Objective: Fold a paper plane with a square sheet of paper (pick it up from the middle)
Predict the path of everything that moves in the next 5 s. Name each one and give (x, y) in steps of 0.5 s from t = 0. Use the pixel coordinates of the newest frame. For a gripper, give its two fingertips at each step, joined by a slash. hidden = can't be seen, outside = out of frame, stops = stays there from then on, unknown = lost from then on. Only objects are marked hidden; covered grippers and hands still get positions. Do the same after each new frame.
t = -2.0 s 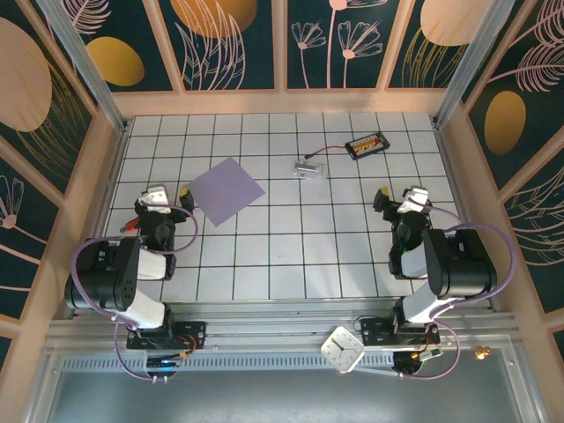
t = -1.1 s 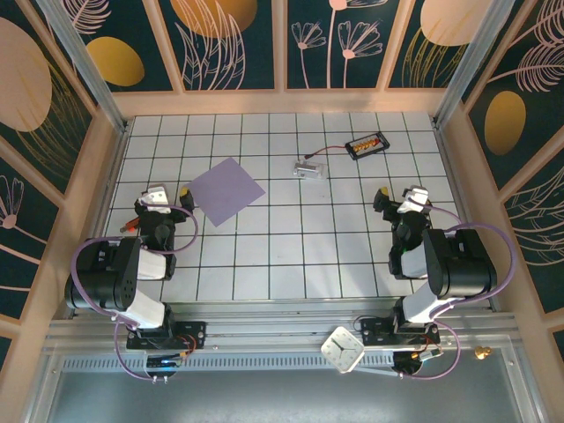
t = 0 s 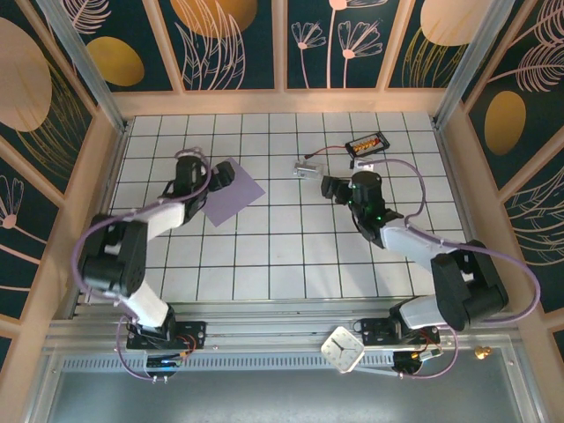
purple paper sheet: (224, 191) (230, 194) (265, 223) (265, 224) (265, 224) (267, 226) (270, 230) (272, 231) (272, 230) (274, 230) (284, 241)
robot's left gripper: (201, 178)/(226, 168) (216, 193)/(241, 188) (258, 221)/(281, 217) (250, 205)/(276, 216) (254, 208)/(274, 226) (259, 209)/(276, 226) (263, 211)/(277, 224) (258, 209)/(280, 225) (260, 219)/(280, 238) (264, 220)/(279, 234) (273, 221)/(282, 229)
robot's right gripper: (329, 178)/(357, 181) (328, 179)/(354, 182) (327, 184)/(353, 188) (350, 186)/(375, 193) (349, 190)/(373, 197) (348, 191)/(372, 198) (348, 191)/(372, 198) (347, 192)/(371, 200) stops

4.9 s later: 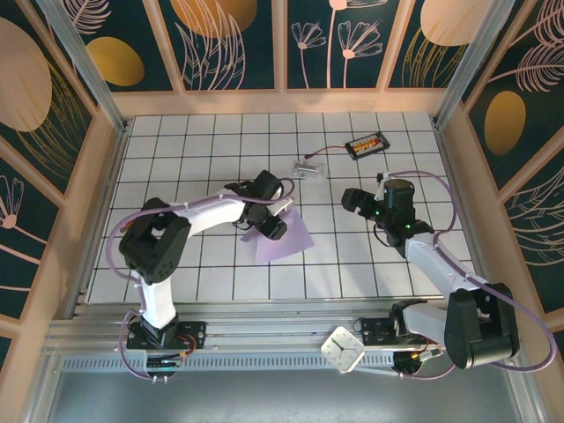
purple paper sheet: (279, 232) (304, 280) (317, 283) (310, 272) (289, 240) (289, 240) (290, 240) (290, 240) (295, 239) (303, 219) (296, 225)
robot's left gripper: (270, 224)/(280, 233) (275, 218)/(285, 226) (269, 227)/(283, 234) (260, 215)/(278, 220) (256, 218)/(279, 222) (276, 219)/(298, 237) (279, 224)/(297, 245) (281, 226)/(296, 245) (290, 230)/(298, 237) (296, 215)/(300, 213) (281, 229)/(284, 225)
robot's right gripper: (347, 195)/(371, 202) (314, 213)/(329, 215) (309, 236)/(320, 236) (298, 246)/(305, 247) (292, 196)/(299, 200) (344, 182)/(366, 192) (345, 192)/(368, 202) (345, 192)/(369, 202) (346, 192)/(369, 202) (341, 184)/(364, 191) (304, 217)/(315, 219)

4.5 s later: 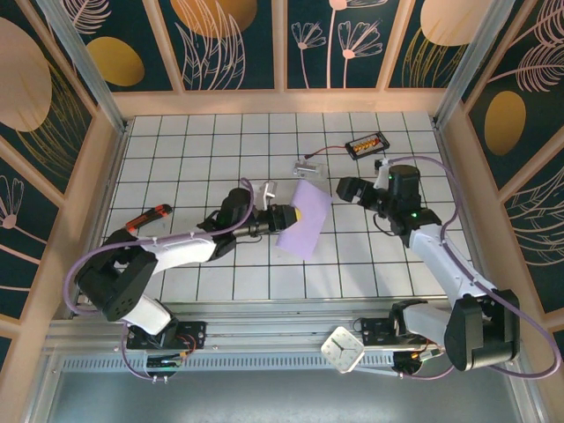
purple paper sheet: (303, 219) (296, 225) (288, 231) (280, 237) (275, 236) (270, 235) stops
robot's left gripper: (296, 215)/(300, 214) (281, 229)/(284, 226) (275, 238)/(282, 232) (272, 238)/(288, 229) (263, 235)/(287, 229) (257, 235)/(275, 234) (256, 236)/(270, 234) (256, 236)/(270, 233) (256, 236)/(271, 234) (252, 234)/(276, 231) (252, 233)/(265, 230)
robot's right gripper: (340, 185)/(364, 191) (304, 217)/(314, 219) (292, 233)/(297, 234) (290, 232)/(294, 233) (288, 232)/(292, 232) (287, 231)/(291, 232) (287, 230)/(291, 231) (275, 215)/(278, 217) stops

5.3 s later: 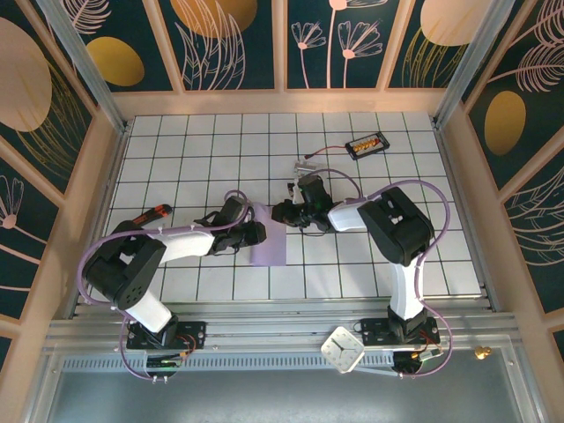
robot's left gripper: (254, 235)/(262, 234) (254, 235)/(263, 233) (254, 235)/(264, 233) (259, 236)/(271, 234) (260, 236)/(272, 234) (260, 236)/(274, 234) (259, 235)/(278, 233) (256, 228)/(269, 226) stops
robot's right gripper: (272, 216)/(275, 217) (279, 213)/(283, 214) (282, 224)/(284, 225) (282, 224)/(283, 225) (284, 223)/(286, 225) (280, 220)/(283, 222) (280, 224)/(282, 225) (280, 224)/(283, 225) (281, 221)/(285, 223) (287, 220)/(291, 222) (292, 222)/(295, 223)

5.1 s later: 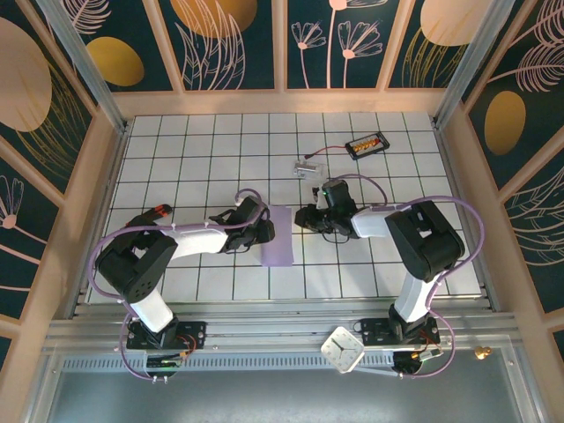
robot's right gripper: (295, 221)/(299, 222) (297, 221)/(301, 223) (297, 222)/(301, 223) (297, 222)/(301, 223) (296, 219)/(300, 221) (292, 216)/(295, 217) (291, 214)/(294, 215) stops

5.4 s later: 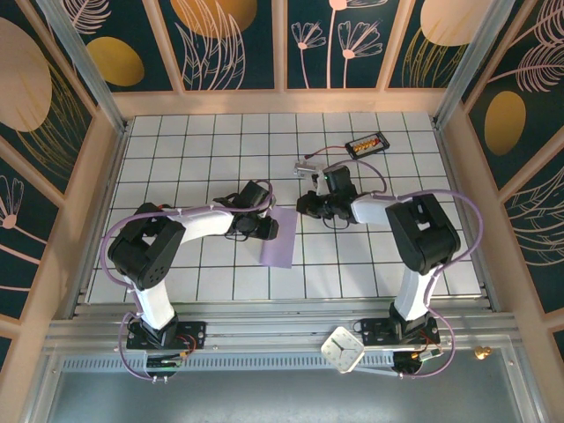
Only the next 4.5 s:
robot's right gripper: (296, 208)/(298, 209) (297, 221)/(297, 222) (297, 222)/(297, 223) (297, 222)/(297, 222) (297, 222)/(297, 222) (296, 221)/(297, 221) (293, 225)/(293, 225) (291, 224)/(291, 224) (298, 216)/(299, 217) (298, 216)/(299, 216)

